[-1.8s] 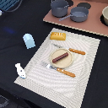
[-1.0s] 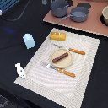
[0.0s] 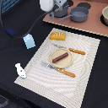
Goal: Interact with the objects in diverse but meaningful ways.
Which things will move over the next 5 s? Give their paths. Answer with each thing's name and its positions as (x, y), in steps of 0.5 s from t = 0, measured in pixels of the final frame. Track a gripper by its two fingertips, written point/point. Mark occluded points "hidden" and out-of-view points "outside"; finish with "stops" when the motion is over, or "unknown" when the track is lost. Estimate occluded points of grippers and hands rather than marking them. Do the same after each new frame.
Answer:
yellow toy bread loaf: (58, 36) (58, 36) (58, 36) (58, 36) (58, 36) (58, 36) (58, 36) (58, 37) (57, 38) (60, 30) (63, 22)
robot gripper: (52, 19)/(60, 11) (53, 27)/(60, 18) (54, 33)/(60, 23) (56, 37)/(62, 27) (56, 39)/(61, 29) (57, 40)/(61, 30) (56, 42)/(60, 32) (56, 44)/(60, 34) (56, 43)/(58, 36) (60, 34)/(62, 28) (62, 26)/(64, 21)

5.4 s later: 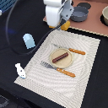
yellow toy bread loaf: (59, 25) (52, 34) (52, 45) (52, 55) (50, 66) (49, 78) hidden hidden (48, 79) stops
robot gripper: (58, 30)/(61, 24) (49, 40)/(54, 33) (49, 50)/(54, 43) (48, 60)/(55, 52) (46, 71)/(53, 64) (45, 82)/(52, 75) (43, 85)/(54, 74) (39, 83)/(54, 69) (32, 79)/(47, 65) (24, 80)/(39, 66) (18, 80)/(33, 67)

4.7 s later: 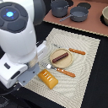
white and blue toy fish: hidden hidden (21, 71) hidden hidden hidden hidden hidden (15, 73) stops
robot gripper: (20, 80)/(35, 67) (17, 80)/(32, 67) (15, 80)/(31, 68) (16, 81)/(31, 69) (14, 82)/(29, 70) (12, 81)/(26, 71) (14, 79)/(24, 71) (14, 74)/(23, 67) (12, 71)/(25, 61) (8, 71)/(22, 60) (3, 71)/(18, 60)

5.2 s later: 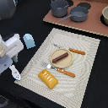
white and blue toy fish: (15, 73) (15, 73) (15, 73) (15, 73) (16, 72) (17, 71) (19, 69) (33, 52) (46, 43) (60, 33) (69, 27)
robot gripper: (1, 73)/(17, 62) (5, 74)/(23, 63) (7, 76)/(25, 65) (8, 77)/(25, 68) (10, 77)/(25, 68) (13, 75)/(24, 68) (16, 73)/(23, 68) (29, 58)/(37, 52) (43, 47)/(50, 42) (56, 37)/(62, 33) (65, 31)/(70, 26)

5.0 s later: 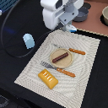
white and blue toy fish: (69, 27) (76, 29) (77, 33) (76, 37) (74, 40) stops
robot gripper: (65, 31)/(70, 26) (72, 32)/(77, 27) (74, 36)/(79, 31) (72, 40)/(79, 34) (69, 44)/(79, 36) (69, 40)/(80, 31) (69, 33)/(82, 24) (64, 27)/(77, 19) (56, 22)/(69, 15) (50, 21)/(62, 14) (45, 24)/(56, 16)

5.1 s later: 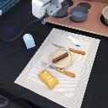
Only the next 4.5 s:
robot gripper: (44, 24)/(55, 16) (40, 28)/(47, 19) (42, 28)/(44, 18) (40, 28)/(41, 17) (37, 32)/(36, 21) (36, 34)/(32, 23) (33, 39)/(29, 27) (32, 41)/(28, 29) (31, 42)/(28, 30) (32, 45)/(28, 33)

